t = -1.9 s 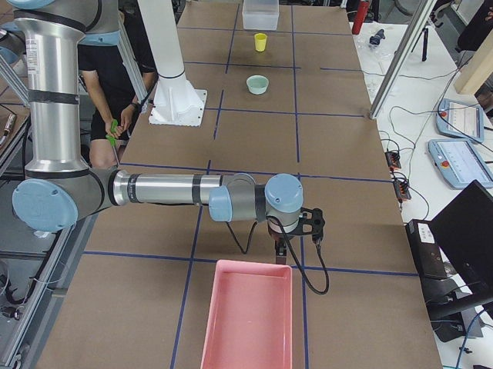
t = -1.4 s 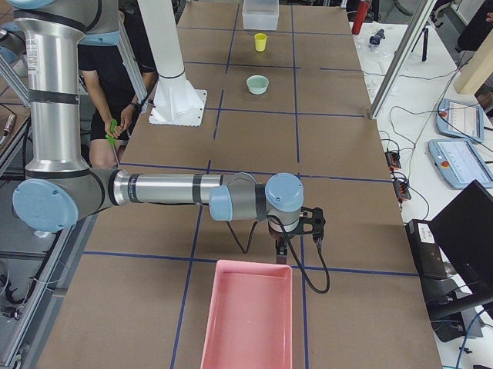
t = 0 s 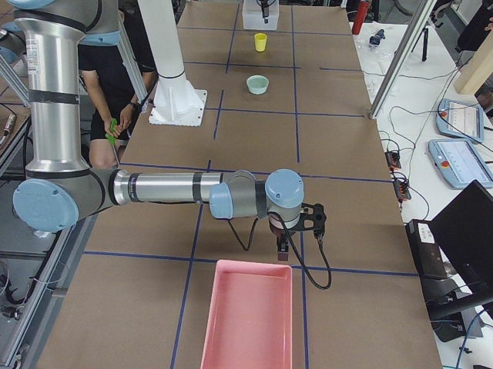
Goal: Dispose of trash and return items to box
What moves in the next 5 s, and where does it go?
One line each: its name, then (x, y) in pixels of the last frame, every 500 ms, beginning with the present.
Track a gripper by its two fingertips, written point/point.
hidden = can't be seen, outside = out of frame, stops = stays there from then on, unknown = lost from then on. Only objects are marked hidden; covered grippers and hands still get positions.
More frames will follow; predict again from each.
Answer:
yellow cup: (260, 42) (260, 42) (260, 42) (260, 42) (260, 42) (263, 39) (267, 34) (274, 25) (283, 15) (291, 6) (294, 3)
robot's left gripper: (263, 21)/(265, 26) (260, 30)/(262, 35) (258, 34)/(260, 40) (256, 40)/(258, 45) (258, 43)/(258, 43) (259, 38)/(259, 38) (264, 34)/(264, 34) (279, 20)/(279, 21) (284, 11)/(284, 11) (289, 5)/(289, 5) (292, 1)/(292, 1)
robot's right gripper: (284, 227)/(283, 254) (284, 226)/(284, 254) (284, 226)/(283, 254) (284, 226)/(284, 253) (286, 223)/(286, 250) (285, 209)/(288, 235) (278, 202)/(280, 226) (263, 185)/(263, 207) (247, 171)/(244, 190) (235, 173)/(230, 190) (232, 185)/(226, 202)

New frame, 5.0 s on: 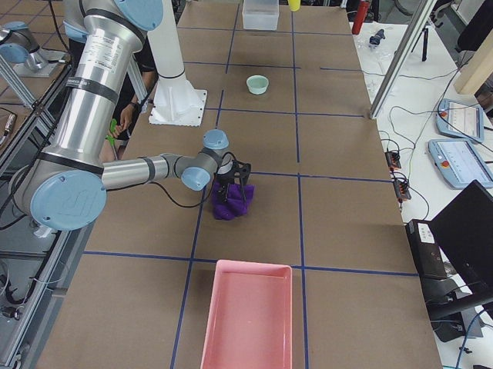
yellow cup: (294, 3) hidden hidden hidden hidden hidden (261, 7) (261, 10) stops
purple cloth: (231, 200) (231, 199) (231, 198) (234, 195) (240, 190) (251, 187) (264, 184) (269, 185) (269, 197) (267, 221) (263, 248)
robot's left gripper: (292, 1)/(292, 1) outside outside outside outside outside (260, 8)/(260, 8) (260, 12)/(260, 12) (266, 7)/(264, 12) outside/(276, 6) outside/(284, 2)
robot's right gripper: (232, 185)/(226, 202) (230, 190)/(224, 206) (228, 196)/(226, 201) (228, 190)/(227, 191) (234, 183)/(234, 185) (253, 178)/(252, 179) (264, 176)/(264, 177) (267, 178)/(267, 179) (271, 181)/(271, 182) (267, 201)/(267, 202) (257, 258)/(258, 260)

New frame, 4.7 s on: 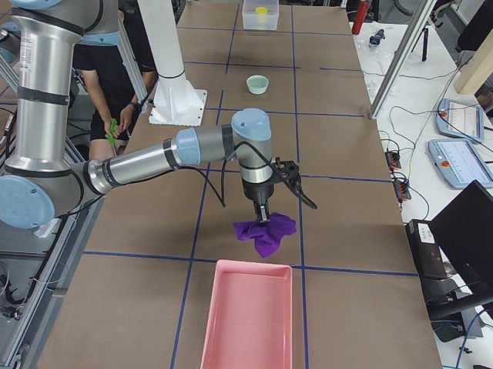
pale green bowl: (257, 85) (257, 85) (257, 85) (257, 85) (257, 85) (257, 85) (257, 85) (259, 82) (265, 73) (272, 64) (278, 55)
purple cloth: (266, 233) (261, 261) (255, 288) (250, 315) stops
robot's left gripper: outside/(282, 1) (285, 0)/(285, 6) (283, 11)/(283, 16) (278, 28)/(280, 32) (271, 47)/(274, 52) (259, 65)/(262, 71) (255, 76)/(257, 83) (254, 81)/(256, 85) (255, 82)/(255, 83) (264, 68)/(264, 68) (276, 54)/(276, 54)
robot's right gripper: (263, 224)/(263, 226) (251, 286)/(251, 288) (245, 286)/(248, 302) (257, 247)/(258, 277) (266, 227)/(265, 255) (277, 216)/(276, 243) (279, 212)/(279, 238) (279, 211)/(280, 236) (280, 210)/(281, 236) (279, 213)/(280, 238) (276, 223)/(277, 249)

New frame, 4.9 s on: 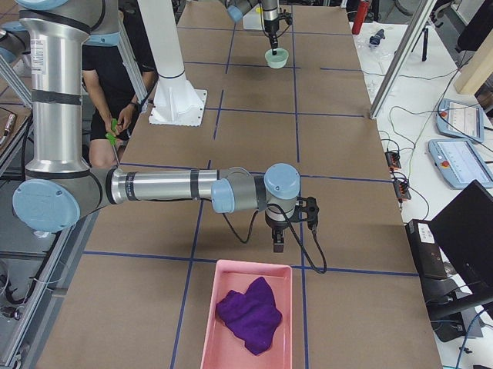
pale green bowl: (277, 58) (281, 46) (286, 33) (288, 8) hidden hidden (267, 8) stops
robot's left gripper: (272, 58)/(272, 58) (282, 43)/(282, 43) (286, 26)/(286, 26) (289, 2)/(289, 3) outside outside outside outside outside outside outside

